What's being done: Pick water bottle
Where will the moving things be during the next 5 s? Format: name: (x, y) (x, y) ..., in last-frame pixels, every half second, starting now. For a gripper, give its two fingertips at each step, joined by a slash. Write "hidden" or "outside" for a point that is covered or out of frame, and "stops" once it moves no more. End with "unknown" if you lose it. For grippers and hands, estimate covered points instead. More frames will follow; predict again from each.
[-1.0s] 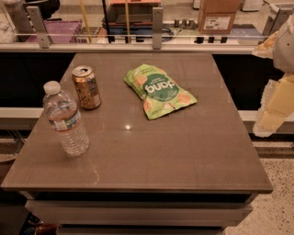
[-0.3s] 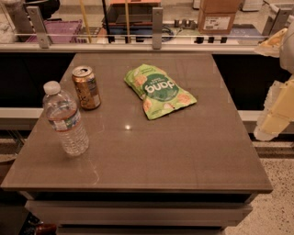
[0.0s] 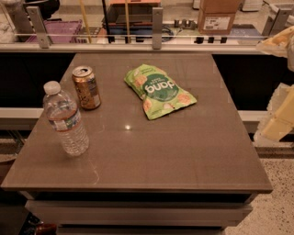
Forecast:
robot gripper: (258, 142)/(258, 47) (248, 148)/(253, 49) (231, 153)/(239, 55) (212, 147)/(225, 53) (193, 141)/(211, 52) (172, 132)/(194, 48) (154, 129)/(176, 52) (135, 129)/(162, 54) (106, 129)/(137, 59) (102, 135)/(133, 63) (98, 140)/(129, 67)

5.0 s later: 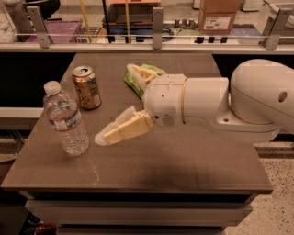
clear plastic water bottle: (66, 120) (66, 120) (66, 120) (66, 120) (66, 120) (66, 120) (62, 121) (58, 122) (55, 123) (54, 118) (54, 106)
robot gripper: (98, 140)/(129, 67) (90, 144)/(121, 72) (80, 146)/(111, 77) (65, 150)/(98, 80) (50, 154)/(85, 83) (41, 151)/(76, 84) (40, 139)/(66, 92) (39, 129)/(57, 99) (37, 129)/(52, 101) (36, 124)/(52, 95) (38, 113)/(52, 84)

